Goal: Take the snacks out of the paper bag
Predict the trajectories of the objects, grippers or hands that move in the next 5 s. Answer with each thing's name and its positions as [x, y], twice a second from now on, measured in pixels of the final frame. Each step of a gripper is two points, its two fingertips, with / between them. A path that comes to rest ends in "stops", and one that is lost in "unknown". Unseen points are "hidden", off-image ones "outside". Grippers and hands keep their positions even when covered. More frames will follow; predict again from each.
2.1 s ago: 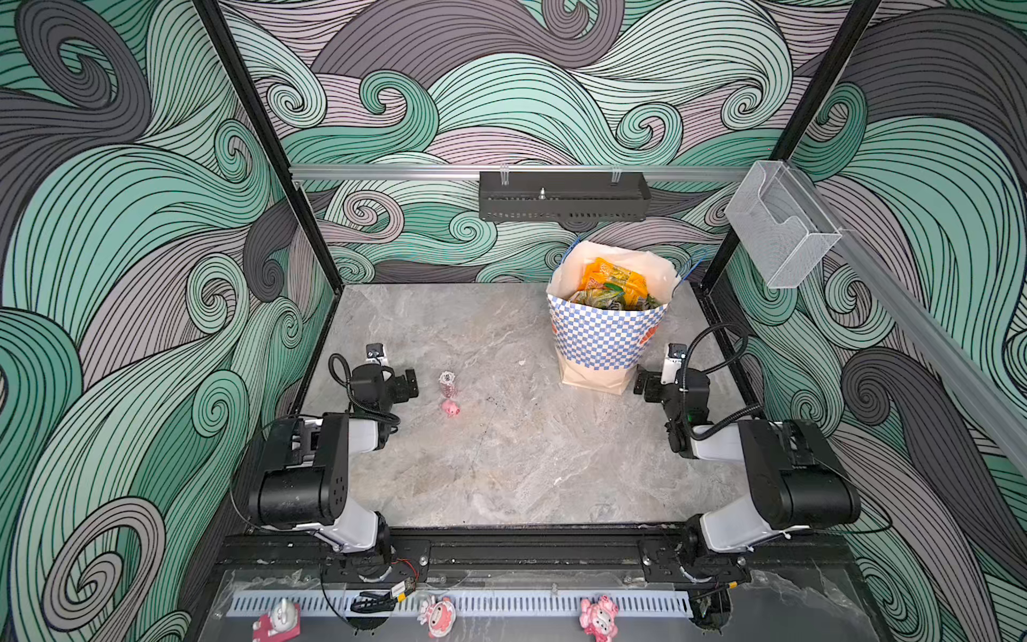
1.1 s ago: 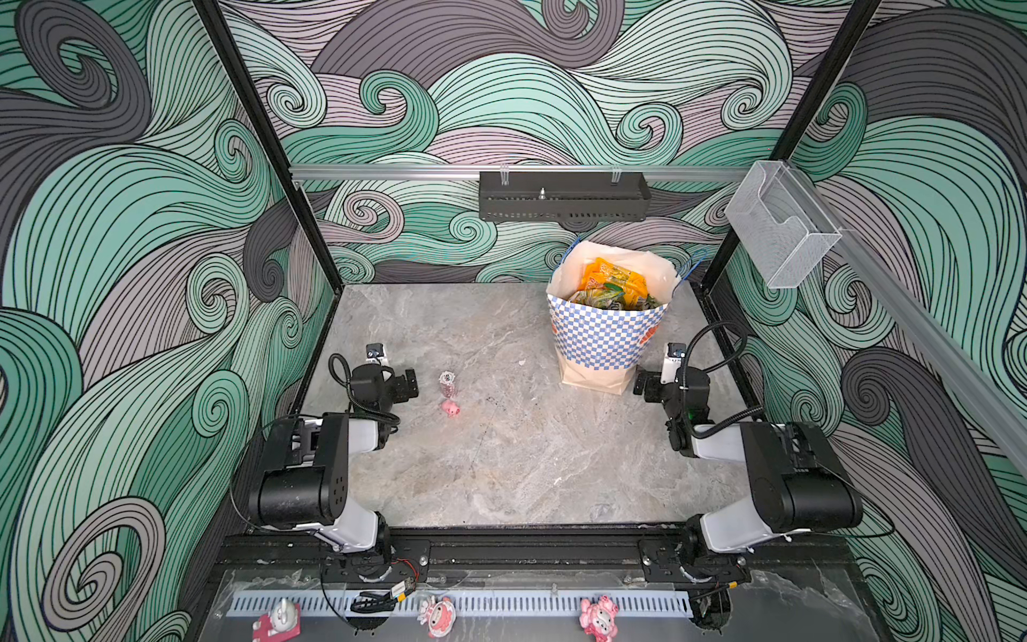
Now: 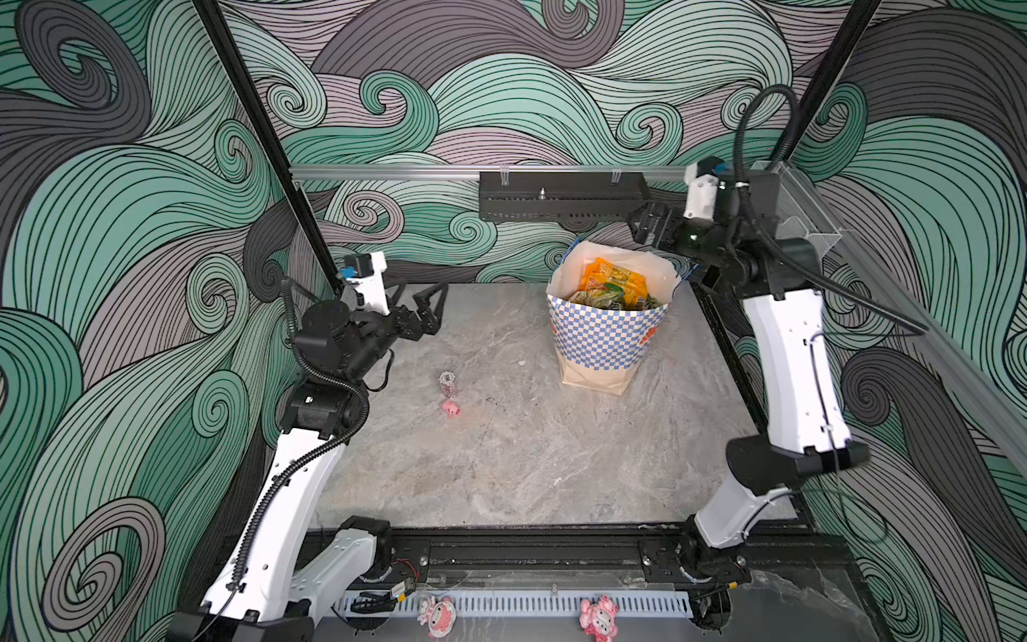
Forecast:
large orange snack pouch: [613, 284] [612, 285] [612, 287] [611, 287] [613, 286] [621, 271] [630, 230] [638, 232] [583, 347] [529, 394] [498, 389]
robot's left gripper: [403, 281]/[443, 284] [492, 309]/[522, 341] [488, 327]/[517, 361] [488, 327]/[516, 363] [487, 326]/[515, 364] [480, 310]/[515, 342] [479, 304]/[515, 332] [474, 307]/[509, 340] [442, 369]/[470, 416] [428, 415]/[442, 471] [425, 415]/[438, 471]
robot's right gripper: [632, 218]/[672, 230] [588, 272]/[625, 269] [578, 277]/[612, 264] [594, 278]/[609, 272] [608, 270]/[609, 270] [625, 242]/[627, 242] [640, 204]/[641, 204] [659, 203]/[660, 203] [581, 336]/[582, 336] [517, 377]/[517, 377] [484, 370]/[485, 370]

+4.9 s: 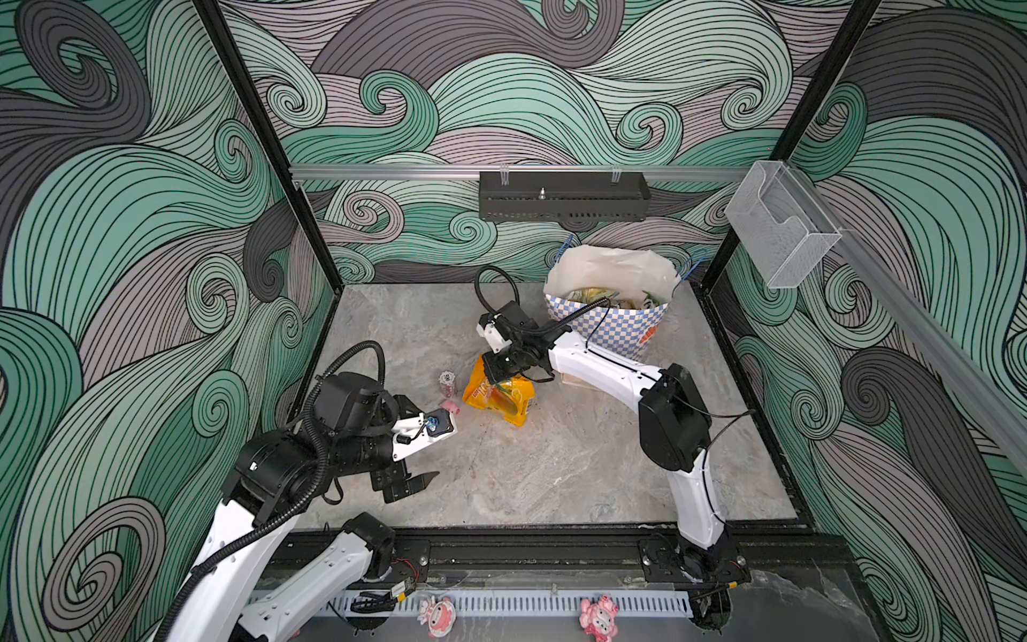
blue checkered paper bag: [607, 318] [607, 318] [607, 318] [607, 318] [607, 318] [607, 324] [601, 348] [590, 398] stops
green and yellow candy packet: [647, 307] [647, 307] hidden [647, 307] [647, 307] [645, 313] [639, 340] [633, 396] stops
multicoloured snack packet: [592, 300] [592, 300] hidden [592, 300] [592, 300] [592, 305] [585, 331] [568, 382] stops
green Fox's candy packet: [618, 308] [618, 308] hidden [618, 308] [618, 308] [616, 313] [607, 340] [595, 394] stops
robot's left gripper: [424, 416]/[437, 472] [428, 407]/[445, 461] [433, 381]/[459, 431] [486, 266]/[526, 266] [533, 259]/[567, 249] [547, 283]/[557, 280] [547, 309]/[549, 308] [520, 370]/[535, 370] [499, 330]/[523, 338] [514, 326]/[537, 356] [514, 331]/[535, 371]
robot's right gripper: [487, 372]/[487, 372] [476, 365]/[493, 362] [485, 296]/[522, 289] [668, 232]/[708, 254] [658, 274]/[689, 296] [653, 300]/[661, 305] [649, 331]/[650, 331] [628, 393]/[649, 402] [673, 326]/[711, 340] [602, 335]/[629, 331] [615, 374]/[645, 366]

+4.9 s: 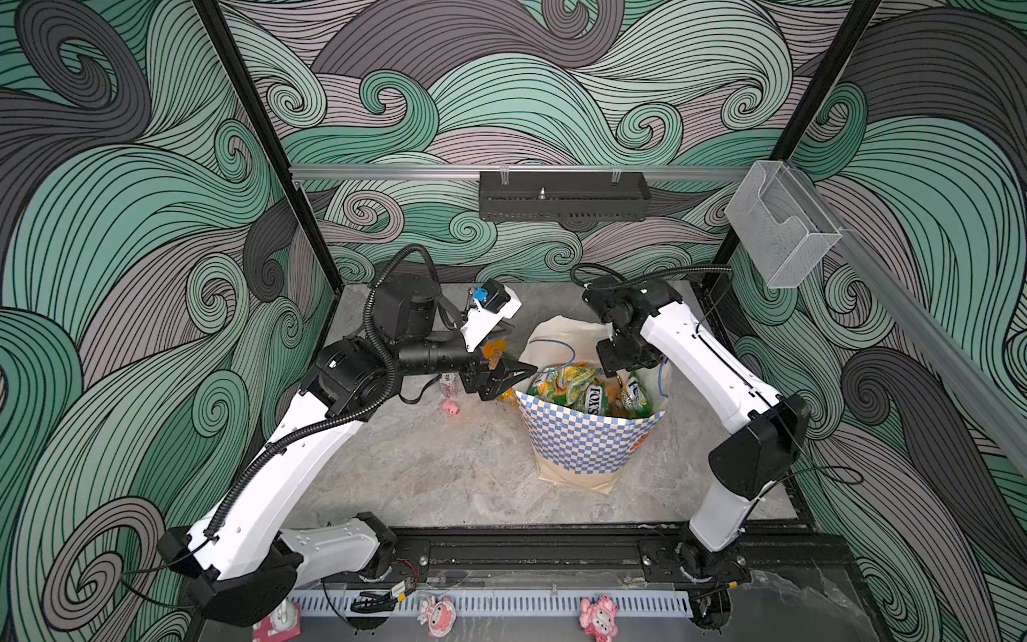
green and yellow candy packet: [632, 400] [629, 403] [625, 402] [621, 384] [616, 339] [623, 292] [658, 266] [637, 287] [619, 310] [611, 323] [613, 331]
robot's left gripper: [514, 331]/[535, 370] [513, 330]/[534, 372] [513, 330]/[534, 372] [512, 331]/[534, 372] [523, 316]/[547, 360] [537, 311]/[555, 357] [539, 311]/[551, 360] [547, 300]/[559, 349] [543, 298]/[557, 347] [540, 301]/[554, 350] [536, 306]/[548, 357]
robot's right gripper: [614, 372]/[644, 364] [614, 392]/[639, 387] [623, 384]/[625, 384] [620, 351]/[623, 351] [617, 310]/[620, 310] [636, 257]/[639, 258] [672, 235]/[674, 236] [655, 252]/[657, 254] [623, 293]/[624, 295] [610, 303]/[622, 314] [629, 254]/[658, 276]

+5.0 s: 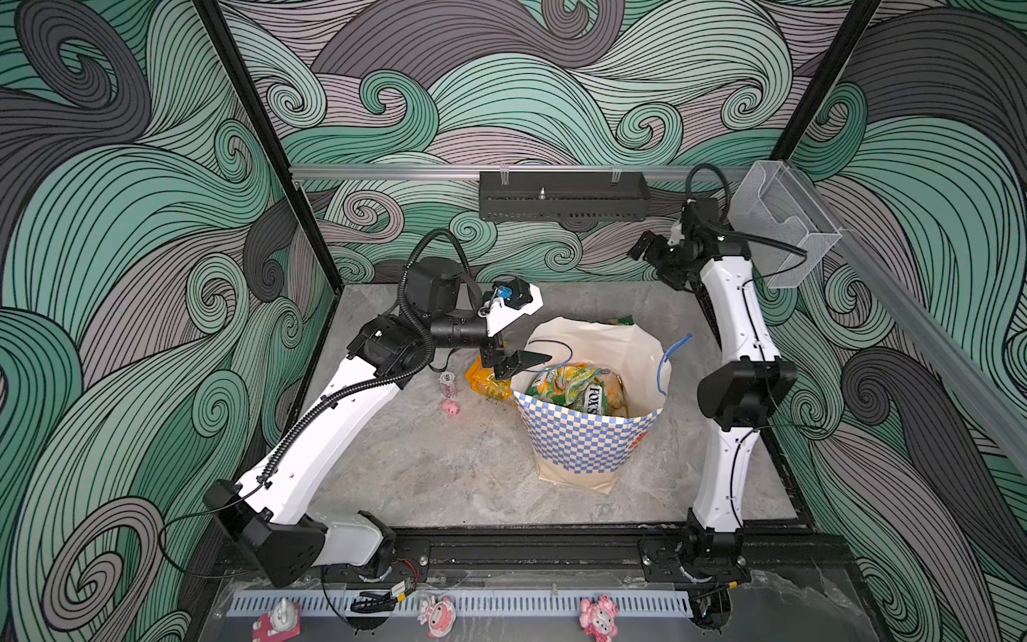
multicoloured snack packet: [563, 385] [563, 385] [563, 385] [563, 385] [561, 386] [560, 387] [563, 380] [565, 359] [581, 333] [607, 270] [643, 253]
robot's left gripper: [536, 306]/[548, 357] [535, 307]/[546, 359] [533, 309]/[543, 362] [533, 316]/[542, 369] [530, 323]/[538, 378] [529, 326]/[537, 381] [526, 330]/[534, 385] [520, 337]/[529, 393] [522, 331]/[533, 386] [526, 327]/[537, 384] [521, 320]/[536, 377]
robot's right gripper: [629, 254]/[658, 276] [618, 239]/[654, 246] [580, 347]/[608, 340] [569, 376]/[606, 367] [563, 380]/[598, 374] [571, 378]/[588, 376] [579, 369]/[581, 369] [585, 347]/[586, 347] [605, 320]/[605, 319] [636, 255]/[637, 255] [675, 236]/[676, 236]

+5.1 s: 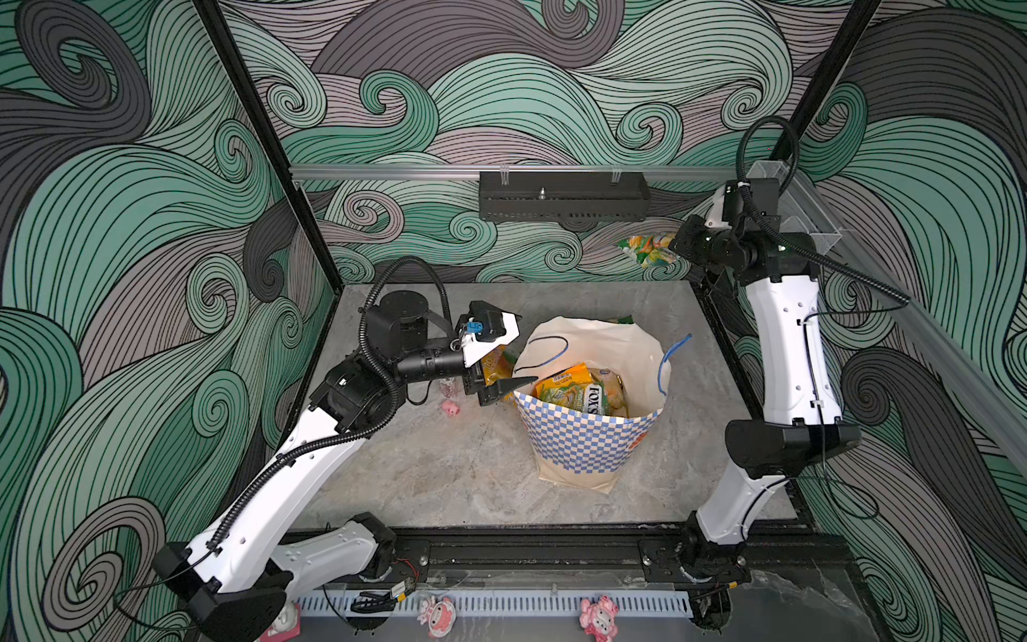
multicoloured snack packet: [648, 250] [638, 299] hidden hidden hidden hidden hidden hidden hidden hidden hidden
robot's left gripper: [521, 320]/[536, 377] [519, 320]/[534, 378] [519, 316]/[538, 367] [522, 294]/[554, 323] [554, 283]/[579, 293] [612, 337]/[638, 350] [581, 379]/[612, 395] [574, 387]/[609, 406] [577, 393]/[602, 411] [587, 395]/[593, 400] [592, 384]/[598, 388]
robot's right gripper: [677, 240]/[678, 241] [661, 288]/[661, 288] [657, 336]/[658, 336] [651, 342]/[672, 356] [690, 274]/[718, 299] [708, 316]/[738, 330] [690, 379]/[718, 391] [680, 387]/[709, 398] stops

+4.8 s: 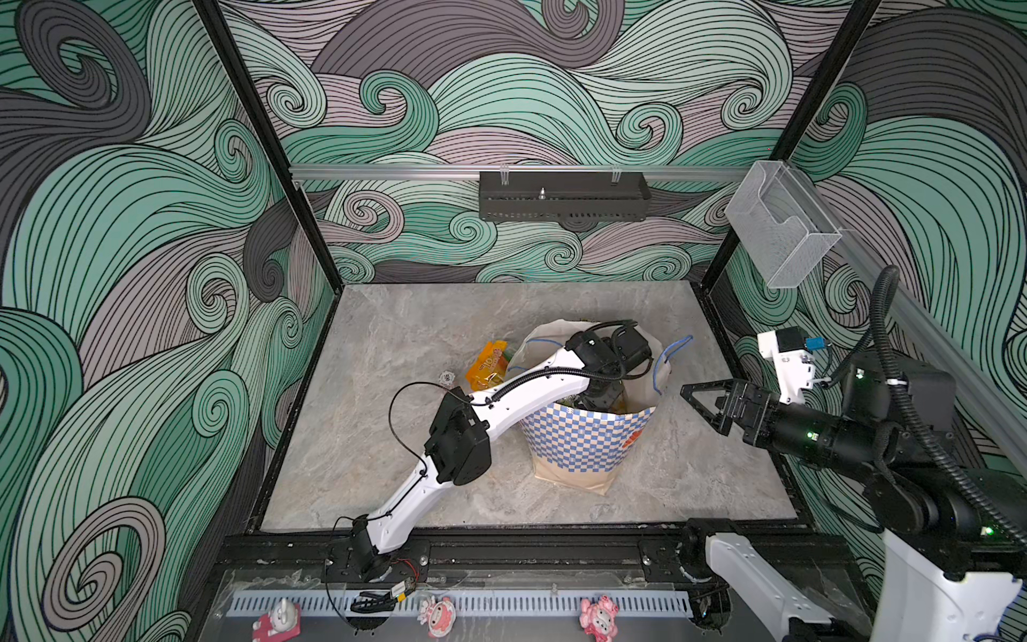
green Fox's candy packet: [589, 400] [588, 387] [589, 377] [594, 368] [601, 346] [610, 303] [552, 275] [466, 338] [444, 410] [477, 432] [489, 437]
small orange-yellow snack packet: hidden [592, 395] [593, 391] [599, 385] [612, 363] [611, 381] [605, 404] stops
robot's left gripper: [589, 391]/[595, 395] [602, 366]/[608, 370] [609, 346]/[616, 350] [609, 347]/[615, 351] [626, 314]/[633, 318] [641, 254]/[650, 259] [591, 221]/[602, 225] [431, 296]/[441, 297] [440, 383]/[447, 382] [483, 397]/[490, 395] [497, 407]/[509, 405]

